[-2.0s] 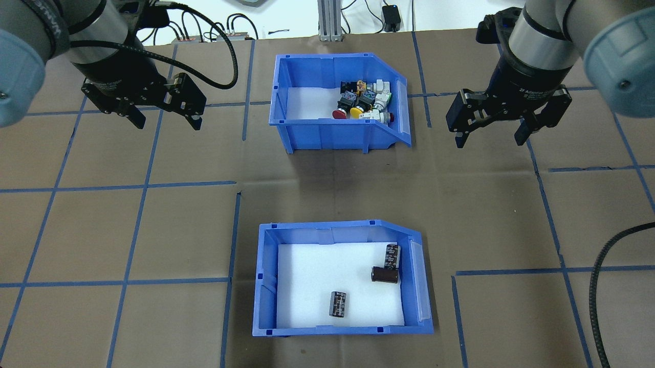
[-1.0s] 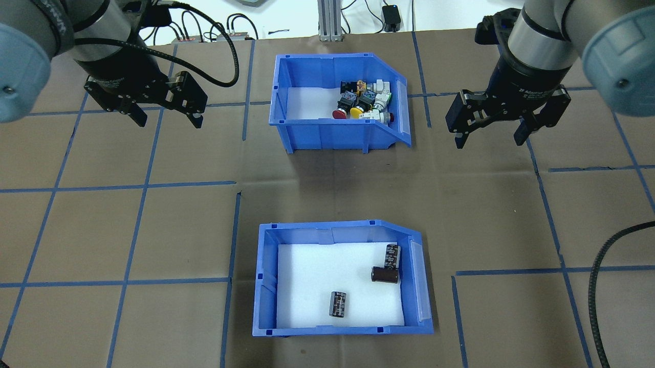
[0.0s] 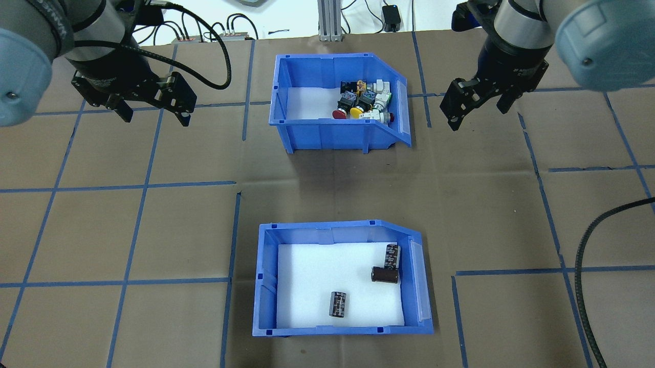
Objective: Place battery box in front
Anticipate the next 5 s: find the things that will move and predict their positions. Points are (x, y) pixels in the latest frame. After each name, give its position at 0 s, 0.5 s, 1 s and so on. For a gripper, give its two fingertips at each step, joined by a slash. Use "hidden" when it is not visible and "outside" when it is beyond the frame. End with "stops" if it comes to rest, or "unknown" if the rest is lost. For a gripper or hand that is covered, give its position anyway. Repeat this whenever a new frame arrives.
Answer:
blue bin with push buttons: (340, 102) (340, 102) (340, 102) (340, 102) (340, 102) (340, 102) (340, 102) (342, 99) (360, 76) (445, 56) (512, 86)
robot's left gripper: (133, 118)/(186, 122) (134, 119)/(187, 123) (138, 135)/(192, 126) (158, 195)/(204, 161) (201, 269)/(229, 222) (245, 327)/(264, 274) (267, 338)/(277, 285) (291, 340)/(297, 286) (309, 348)/(313, 295) (322, 357)/(324, 305) (329, 343)/(329, 335)
robot's right gripper: (453, 127)/(499, 112) (426, 90)/(460, 64) (378, 84)/(402, 53) (336, 110)/(348, 77) (311, 137)/(316, 104) (320, 145)/(323, 113) (323, 132)/(323, 127) (327, 120)/(327, 120) (366, 89)/(366, 89) (449, 72)/(449, 72) (519, 108)/(519, 108)

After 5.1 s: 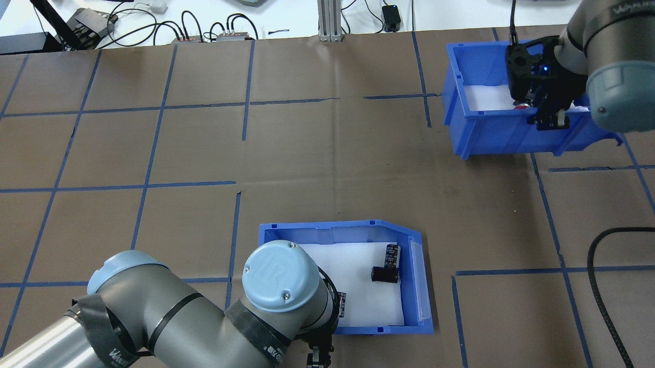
blue bin with push buttons: (530, 97) (521, 122) (525, 131) (527, 137) (528, 138) (532, 136) (534, 135) (534, 135) (532, 145) (523, 179) (508, 208)
blue bin with black batteries: (341, 278) (342, 265) (319, 233) (302, 159) (307, 103) (329, 95) (347, 100) (349, 105) (344, 106) stops
robot's left gripper: (330, 338)/(330, 337) (331, 312)/(331, 312) (299, 263)/(299, 263) (281, 194)/(281, 194) (297, 133)/(297, 133) (322, 117)/(322, 117) (343, 127)/(343, 127) (342, 133)/(342, 130) (335, 146)/(336, 113) (328, 138)/(332, 105) (256, 127)/(283, 95)
robot's right gripper: (530, 121)/(530, 121) (536, 159)/(536, 159) (543, 168)/(543, 168) (543, 171)/(543, 171) (543, 172)/(543, 172) (543, 172)/(543, 172) (544, 172)/(544, 172) (544, 172)/(544, 172) (543, 176)/(543, 176) (537, 215)/(537, 215) (520, 252)/(520, 252)

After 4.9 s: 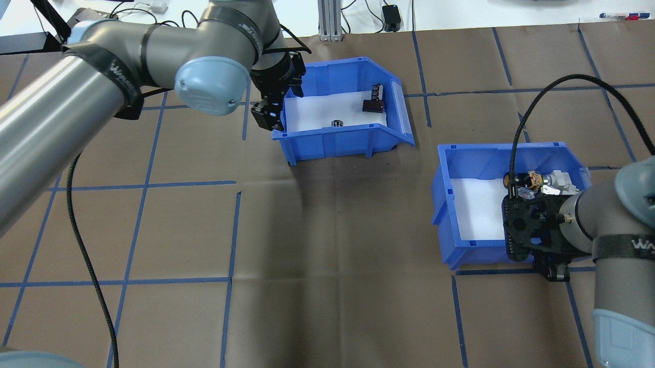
blue bin with push buttons: (515, 203) (491, 216) (478, 221) (435, 225) (394, 223) (372, 222) (369, 225) stops
robot's left gripper: (281, 130)/(300, 96) (197, 129)/(241, 109) (140, 136)/(193, 135) (143, 149)/(194, 152) (137, 154)/(190, 158) (141, 166)/(193, 170) (140, 166)/(193, 169) (139, 163)/(191, 166) (142, 163)/(193, 167) stops
robot's right gripper: (527, 246)/(527, 246) (496, 262)/(496, 262) (468, 269)/(468, 269) (429, 270)/(429, 270) (387, 269)/(387, 269) (364, 270)/(364, 268) (363, 295)/(361, 247) (371, 287)/(370, 238) (419, 234)/(433, 186) (467, 169)/(506, 133) (461, 114)/(514, 100)

